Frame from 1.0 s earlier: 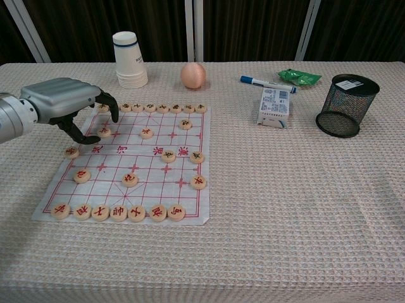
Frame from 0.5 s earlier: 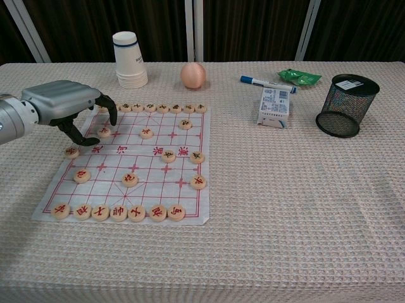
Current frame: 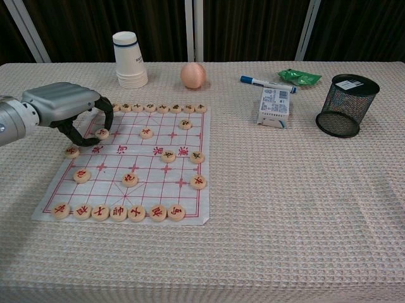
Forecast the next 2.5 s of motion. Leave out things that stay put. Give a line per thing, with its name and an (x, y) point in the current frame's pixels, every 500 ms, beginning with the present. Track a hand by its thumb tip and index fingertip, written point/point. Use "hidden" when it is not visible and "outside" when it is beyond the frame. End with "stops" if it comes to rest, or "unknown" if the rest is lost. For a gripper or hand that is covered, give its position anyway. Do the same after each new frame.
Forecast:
round wooden xiangqi piece with red character: (102, 134) (104, 129) (99, 122) (102, 122) stops
left robot hand: (98, 141)/(107, 129) (100, 135)/(109, 124) (96, 129)/(104, 117) (98, 129)/(107, 117) (97, 128)/(113, 112) (70, 116)/(88, 91)

